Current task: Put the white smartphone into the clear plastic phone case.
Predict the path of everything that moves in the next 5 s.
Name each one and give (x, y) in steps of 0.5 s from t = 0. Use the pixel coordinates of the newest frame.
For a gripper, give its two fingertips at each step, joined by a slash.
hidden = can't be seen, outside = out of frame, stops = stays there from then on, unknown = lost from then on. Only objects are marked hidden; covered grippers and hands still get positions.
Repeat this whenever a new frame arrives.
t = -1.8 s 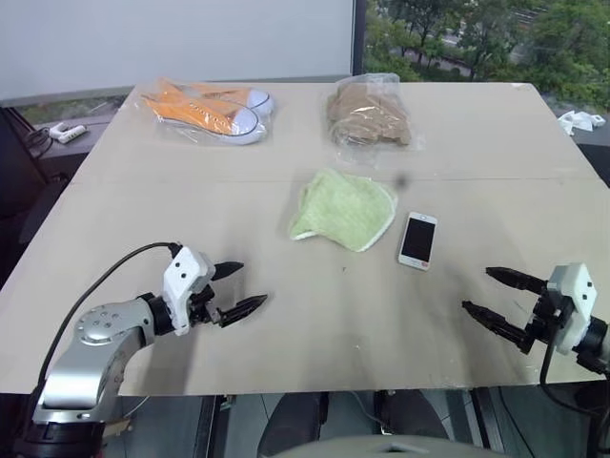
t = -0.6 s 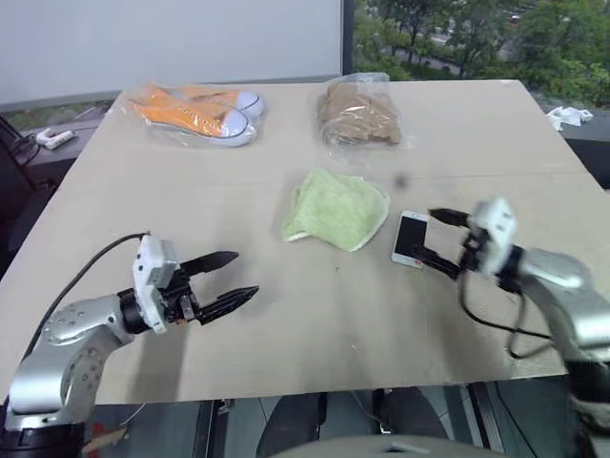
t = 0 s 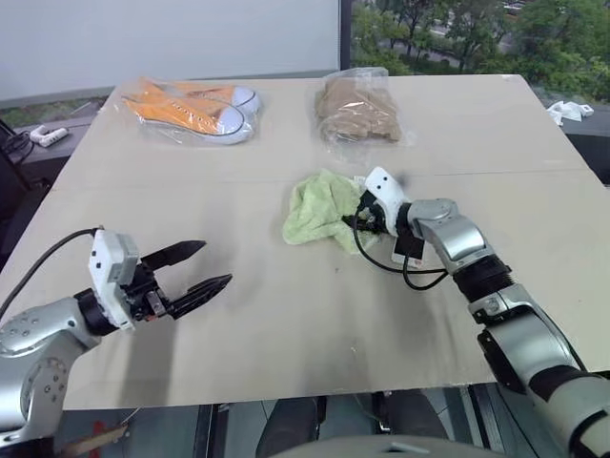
green cloth: (334, 210) (334, 167) (434, 167) (482, 177) (484, 195) (481, 203) stops
clear plastic phone case: hidden (318, 204) (318, 204) (318, 204) (318, 204) (318, 204) (323, 204) (323, 206) (328, 244) (325, 272) (319, 277)
left gripper: (207, 242)/(233, 276) (216, 235)/(241, 268) (230, 230)/(253, 263) (239, 223)/(261, 257) (250, 216)/(272, 249) (278, 201)/(299, 231) (311, 202)/(325, 225) (321, 216)/(325, 222) (321, 256)/(323, 261) (323, 281)/(324, 298) (300, 237)/(308, 274)
right gripper: (355, 198)/(341, 219) (355, 166)/(351, 168) (443, 171)/(440, 173) (494, 177)/(487, 182) (536, 165)/(506, 181) (497, 197)/(466, 227) (457, 234)/(433, 271) (457, 235)/(430, 273) (453, 260)/(434, 306) (448, 268)/(434, 319) (442, 248)/(421, 291)

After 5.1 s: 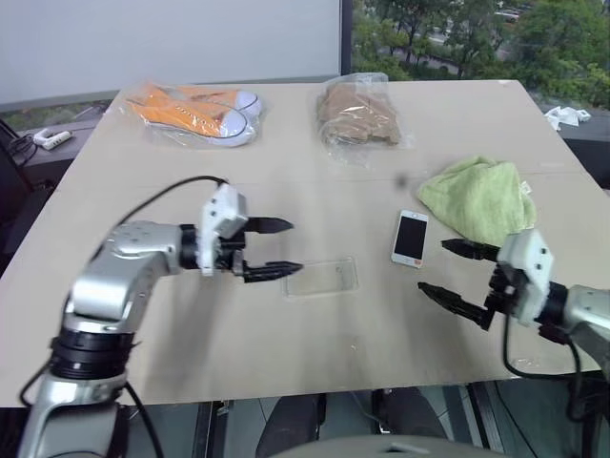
white smartphone: (411, 238) (411, 238) (411, 238) (384, 228) (384, 228) (384, 228) (384, 231) (386, 231) (367, 251) (349, 272) (344, 273)
left gripper: (294, 225)/(304, 266) (265, 249)/(274, 291) (264, 246)/(274, 290) (254, 217)/(270, 261) (252, 221)/(269, 265) (251, 221)/(268, 265) (246, 223)/(264, 266) (254, 234)/(267, 281) (258, 236)/(272, 280) (261, 239)/(277, 279) (291, 255)/(295, 265)
right gripper: (441, 243)/(417, 284) (447, 227)/(429, 252) (445, 236)/(430, 249) (372, 219)/(357, 239) (409, 203)/(391, 232) (403, 206)/(394, 234) (401, 220)/(398, 255) (405, 221)/(398, 250) (386, 235)/(385, 268) (366, 248)/(372, 286) (361, 249)/(366, 287)

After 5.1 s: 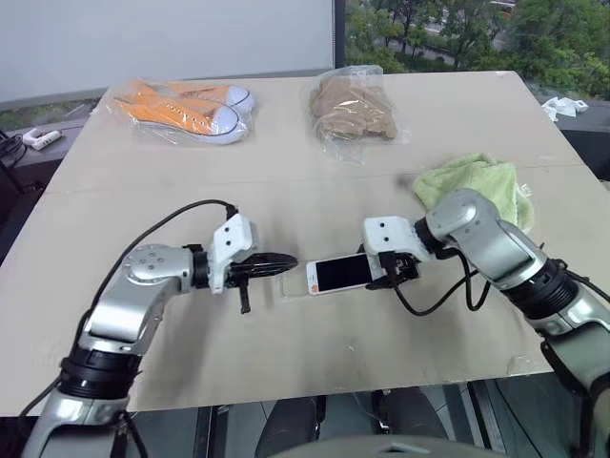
clear plastic phone case: (318, 278) (317, 281) (318, 282) (318, 283) (318, 283) (318, 283) (318, 283) (318, 283) (318, 283) (329, 283) (340, 282)
left gripper: (297, 260)/(298, 262) (316, 267)/(317, 271) (319, 275)/(320, 279) (322, 282)/(322, 286) (319, 281)/(319, 284) (319, 280)/(319, 283) (323, 274)/(323, 277) (253, 294)/(253, 297) (280, 281)/(280, 284) (291, 281)/(291, 284) (302, 281)/(302, 284)
right gripper: (359, 249)/(365, 287) (358, 251)/(364, 288) (358, 253)/(364, 291) (358, 256)/(363, 293) (356, 257)/(361, 294) (338, 257)/(337, 305) (380, 225)/(381, 262) (390, 268)/(389, 273) (392, 270)/(391, 275) (387, 269)/(386, 274) (383, 268)/(382, 272)

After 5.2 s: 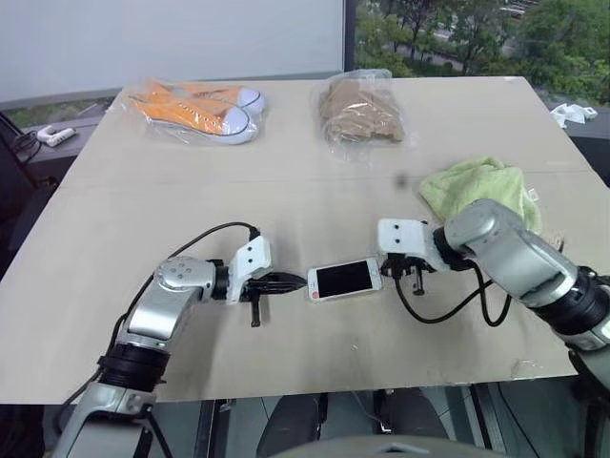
left gripper: (307, 281)/(307, 283) (313, 274)/(313, 277) (328, 275)/(328, 278) (335, 280)/(335, 283) (335, 279)/(335, 282) (335, 281)/(335, 285) (334, 284)/(334, 288) (335, 285)/(335, 289) (335, 285)/(335, 289) (333, 285)/(333, 289) (330, 279)/(331, 283)
right gripper: (381, 268)/(380, 272) (374, 255)/(373, 258) (365, 252)/(364, 255) (365, 256)/(365, 259) (367, 268)/(367, 270) (369, 284)/(368, 287) (370, 300)/(370, 303) (369, 294)/(369, 297) (368, 281)/(368, 285) (368, 282)/(368, 286) (374, 272)/(372, 278)

